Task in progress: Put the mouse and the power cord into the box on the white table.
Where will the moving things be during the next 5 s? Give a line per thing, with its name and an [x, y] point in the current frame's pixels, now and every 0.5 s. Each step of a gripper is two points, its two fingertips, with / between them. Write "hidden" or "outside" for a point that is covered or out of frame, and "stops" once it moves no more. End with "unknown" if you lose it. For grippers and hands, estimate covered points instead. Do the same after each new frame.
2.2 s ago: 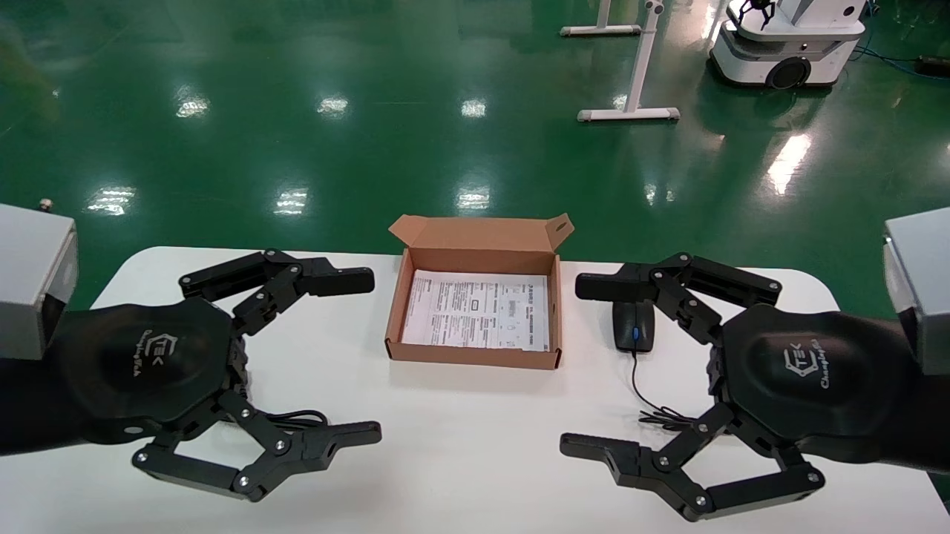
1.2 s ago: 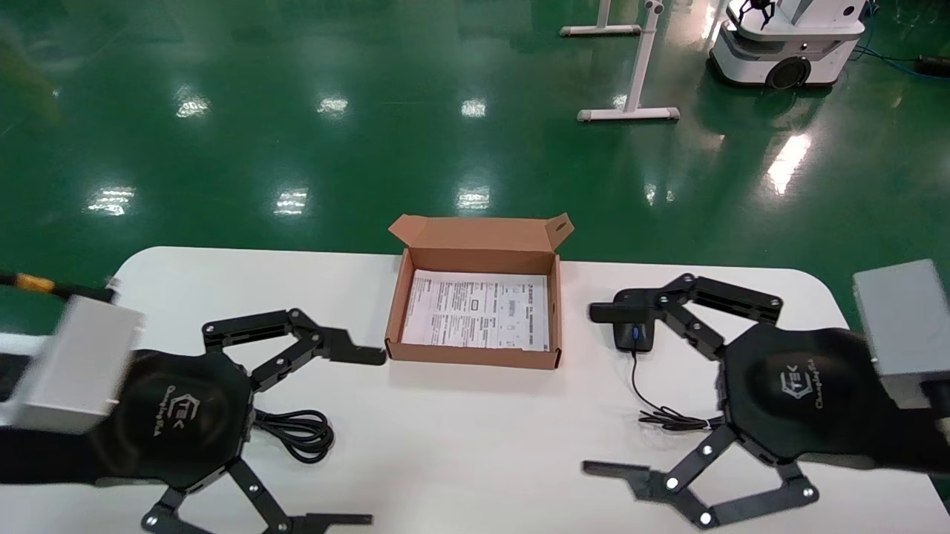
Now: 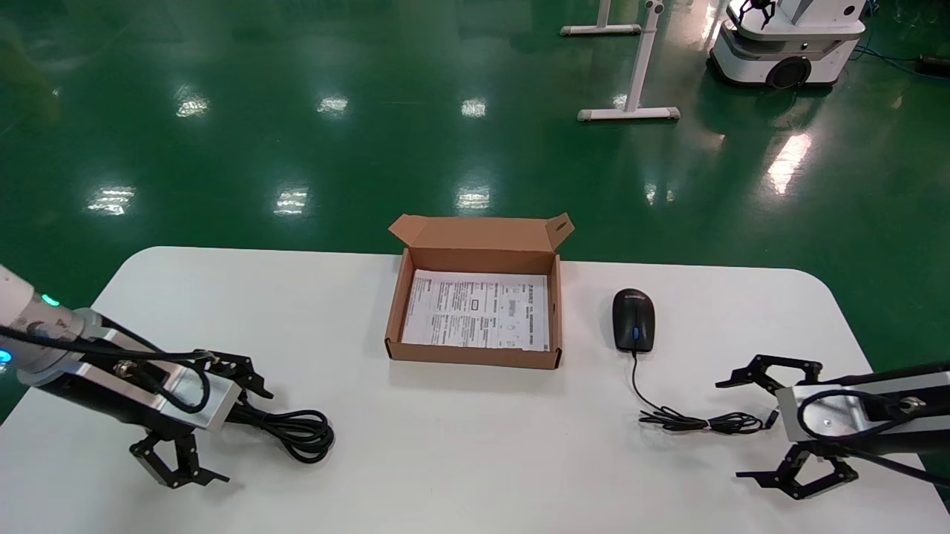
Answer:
black wired mouse: [634, 320] [634, 320] [634, 320] [634, 320] [633, 319] [627, 288] [520, 228] [443, 247] [433, 310] [441, 310] [454, 316]
black bundled power cord: [275, 426] [275, 426] [275, 426] [275, 426] [276, 424] [254, 313] [278, 97] [286, 31] [262, 75] [269, 104] [324, 151]
robot's left gripper: [223, 469]/[263, 405] [224, 452]/[262, 393] [228, 439]/[263, 383] [237, 436]/[263, 394] [248, 425]/[258, 408] [233, 333]/[236, 327] [248, 95]/[248, 88] [251, 63]/[251, 55] [230, 88]/[230, 80] [242, 107]/[242, 100] [298, 153]/[299, 146]
robot's right gripper: [752, 467]/[734, 396] [732, 453]/[719, 386] [724, 453]/[711, 390] [717, 443]/[708, 399] [710, 429]/[707, 412] [697, 303]/[696, 298] [588, 155]/[589, 149] [497, 203]/[497, 198] [489, 275]/[489, 271] [493, 295]/[491, 289] [511, 253]/[508, 232]

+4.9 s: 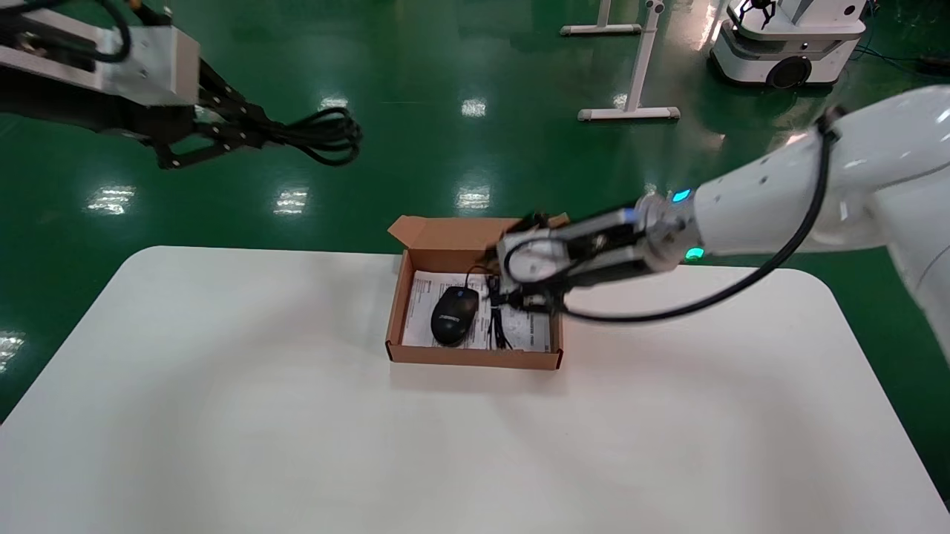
black bundled power cord: [298, 133] [428, 220] [465, 257] [479, 282] [484, 298] stops
robot's left gripper: [280, 138]/[280, 132] [399, 214]/[400, 209] [461, 243]/[462, 238] [466, 275]/[467, 270] [465, 293]/[467, 285] [490, 325]/[491, 299] [492, 340]/[485, 285] [452, 348]/[439, 269] [378, 395]/[373, 285] [348, 427]/[349, 300] [352, 422]/[353, 299]
robot's right gripper: [501, 270]/[498, 252] [608, 213]/[610, 168] [710, 245]/[717, 182] [719, 254]/[726, 187] [715, 238]/[724, 170] [676, 233]/[693, 164] [639, 246]/[661, 174] [613, 284]/[634, 203] [595, 378]/[607, 271] [591, 446]/[595, 316] [592, 428]/[598, 305]

